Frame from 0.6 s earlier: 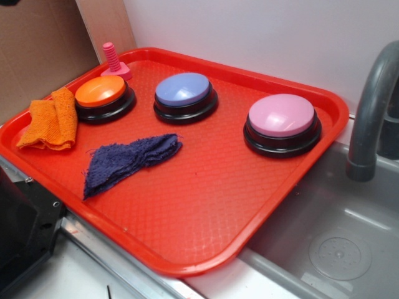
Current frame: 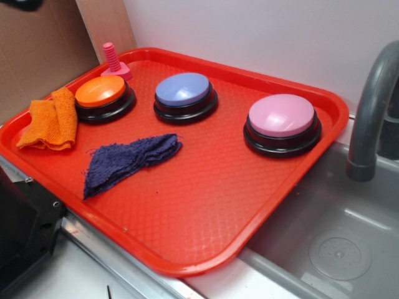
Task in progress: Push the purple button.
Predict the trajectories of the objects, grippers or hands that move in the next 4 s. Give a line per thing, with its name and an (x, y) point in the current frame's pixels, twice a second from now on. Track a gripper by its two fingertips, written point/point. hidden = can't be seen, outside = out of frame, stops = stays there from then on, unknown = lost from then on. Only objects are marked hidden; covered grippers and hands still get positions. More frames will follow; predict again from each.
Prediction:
robot's right gripper: (10, 1)/(39, 7) (118, 34)/(150, 44) (151, 59)/(177, 75) (163, 75)/(187, 93) (168, 77)/(191, 95) (173, 78)/(195, 96) (160, 70)/(184, 89) (151, 57)/(174, 76) (143, 51)/(168, 69)

